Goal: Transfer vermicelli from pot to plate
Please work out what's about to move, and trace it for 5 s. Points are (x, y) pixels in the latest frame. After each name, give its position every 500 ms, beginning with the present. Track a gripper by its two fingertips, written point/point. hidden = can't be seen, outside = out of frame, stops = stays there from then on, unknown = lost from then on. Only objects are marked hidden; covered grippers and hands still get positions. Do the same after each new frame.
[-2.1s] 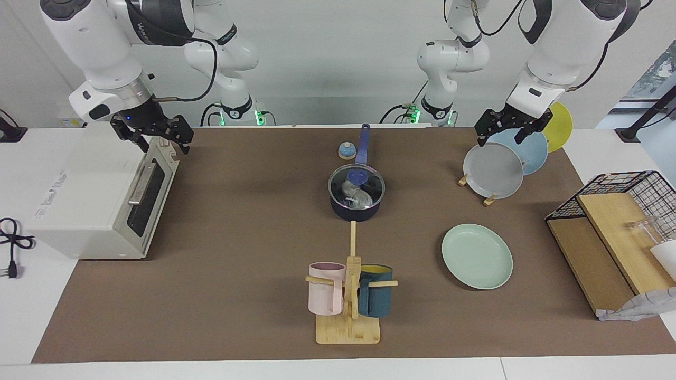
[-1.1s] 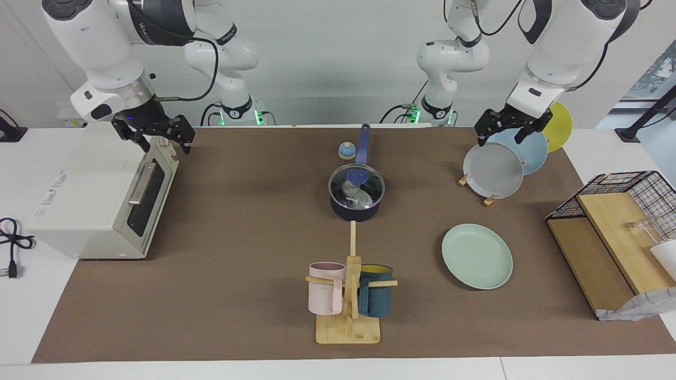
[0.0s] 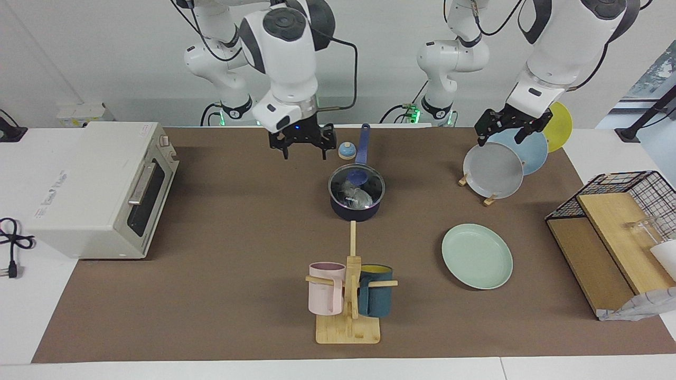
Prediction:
glass lid with blue knob: (357, 187) (357, 187) (357, 187) (357, 187) (357, 187) (357, 187) (357, 187) (337, 194) (275, 213) (239, 224) (228, 229)
robot's left gripper: (483, 144)/(517, 141) (483, 144)/(517, 141) (483, 144)/(517, 141) (483, 144)/(517, 141) (483, 144)/(517, 141) (484, 145)/(519, 142) (485, 146)/(519, 143) (482, 148)/(517, 145) (413, 159)/(447, 159) (349, 193)/(378, 193) (345, 194)/(373, 195)
robot's right gripper: (288, 157)/(322, 157) (336, 164)/(368, 166) (342, 173)/(373, 176) (342, 177)/(371, 179) (343, 177)/(369, 179) (346, 179)/(367, 180) (347, 178)/(367, 180) (329, 184)/(351, 185) (263, 205)/(286, 203) (216, 219)/(238, 215) (209, 225)/(231, 222)

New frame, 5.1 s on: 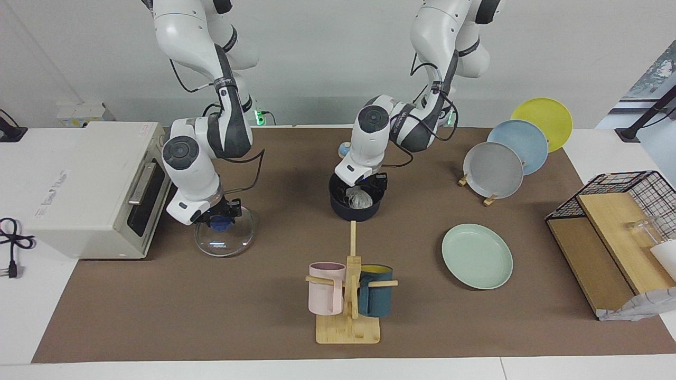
white vermicelli bundle: (357, 195) (357, 196) (361, 192) (387, 187) (448, 192) (470, 236) (479, 254) (481, 258) stops
robot's left gripper: (345, 195)/(372, 196) (346, 197)/(368, 198) (356, 197)/(361, 197) (377, 169)/(382, 169) (469, 196)/(474, 196) (483, 246)/(488, 246) (484, 255)/(490, 256) (478, 254)/(499, 256) (490, 208)/(524, 208) (495, 144)/(530, 143) (481, 145)/(516, 143)
robot's right gripper: (211, 225)/(232, 221) (213, 222)/(235, 219) (198, 212)/(230, 207) (165, 165)/(203, 163) (165, 145)/(202, 145) (160, 150)/(198, 150) (156, 150)/(195, 151) (152, 150)/(190, 151) (145, 149)/(183, 151) stops

